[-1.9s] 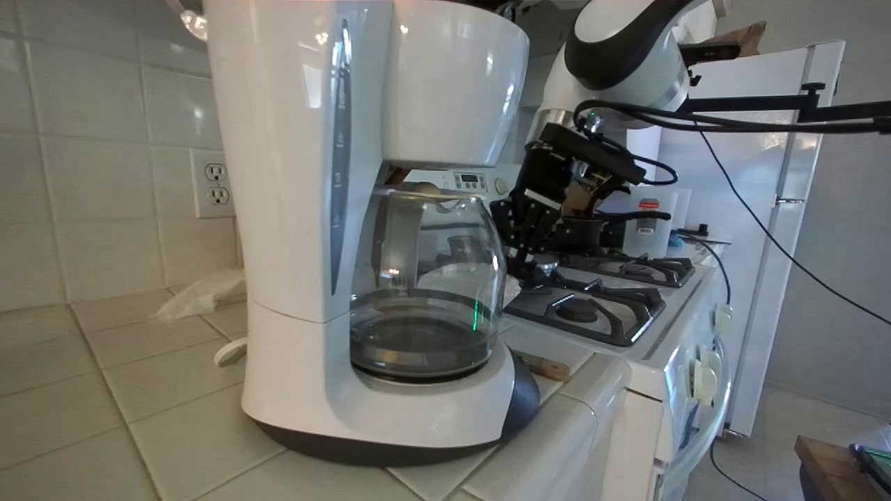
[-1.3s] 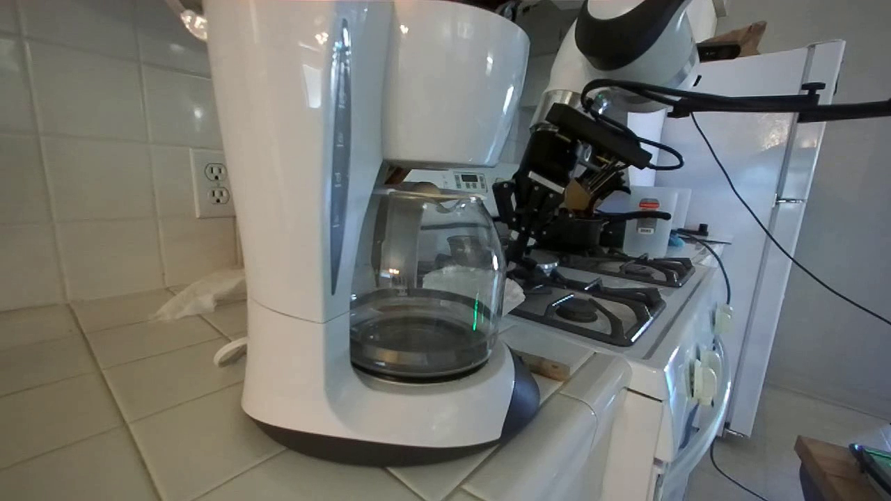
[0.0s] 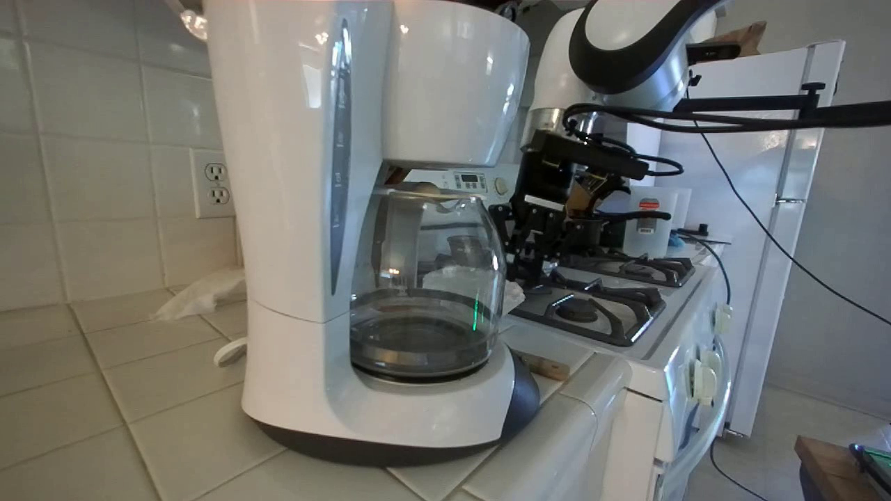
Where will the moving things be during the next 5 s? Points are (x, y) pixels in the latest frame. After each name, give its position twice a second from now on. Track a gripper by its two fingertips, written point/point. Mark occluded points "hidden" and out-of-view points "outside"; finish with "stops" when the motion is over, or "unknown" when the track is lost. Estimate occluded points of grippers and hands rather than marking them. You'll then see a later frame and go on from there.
white paper coffee filter: (471, 291) (471, 291) (471, 291) (471, 291) (469, 291) (468, 291) (466, 288) (466, 284) (475, 284) (485, 284) (496, 285)
stack of white coffee filters: (471, 295) (471, 295) (471, 295) (471, 295) (469, 295) (468, 295) (466, 292) (466, 289) (475, 289) (485, 289) (497, 293)
gripper: (532, 285)/(511, 281) (529, 288)/(513, 286) (524, 288)/(512, 286) (518, 288)/(509, 286) (513, 287)/(511, 287) (510, 282)/(508, 282) (506, 268)/(505, 268) (510, 260)/(509, 260) (519, 255)/(518, 255) (523, 259)/(523, 259) (526, 254)/(526, 254)

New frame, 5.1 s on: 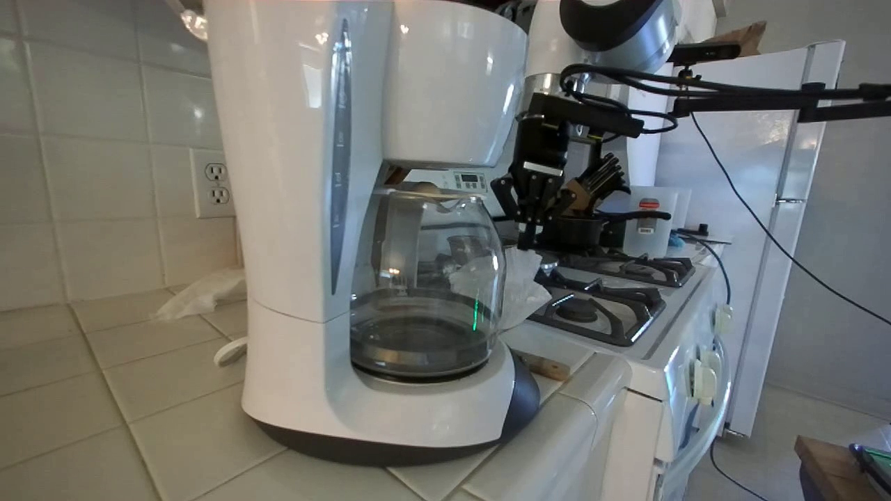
white paper coffee filter: (497, 285) (497, 263) (504, 209) (528, 189) (560, 188) (634, 118) (676, 39) (640, 0) hidden hidden hidden
gripper: (525, 251)/(525, 251) (527, 227)/(527, 227) (534, 161)/(534, 161) (558, 140)/(557, 139) (589, 136)/(588, 136) (657, 65)/(657, 64) outside outside outside outside outside

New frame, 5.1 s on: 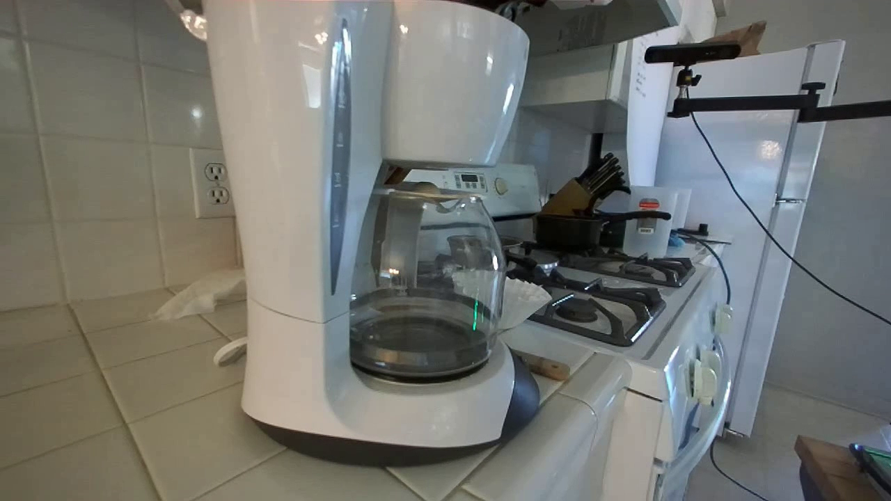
gripper: outside (455, 2)/(454, 1) (505, 14)/(504, 13) (513, 26)/(512, 24) (535, 68)/(504, 29) (590, 66)/outside outside outside outside outside (483, 34)/(483, 33)

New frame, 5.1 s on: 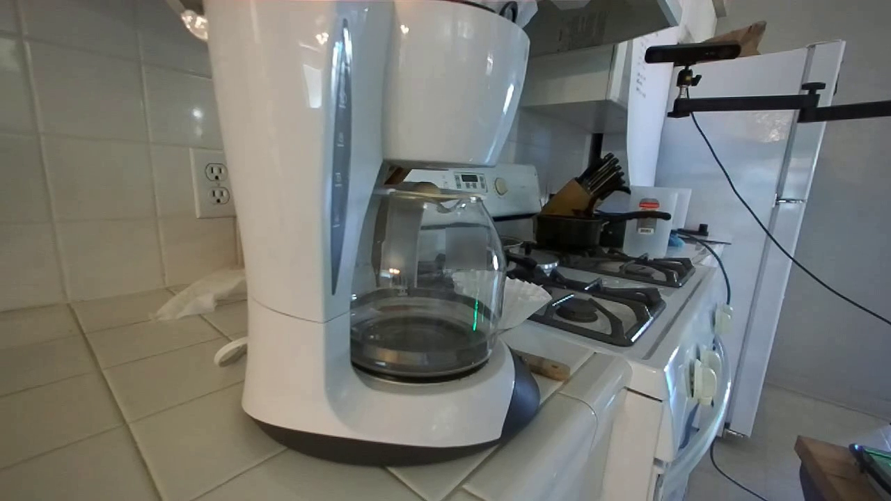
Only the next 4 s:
gripper: (488, 38)/(487, 37) (489, 38)/(489, 38) (482, 44)/(481, 44) (453, 28)/(453, 27) (432, 61)/(432, 61) (418, 96)/(417, 96) (407, 69)/(407, 69) outside outside

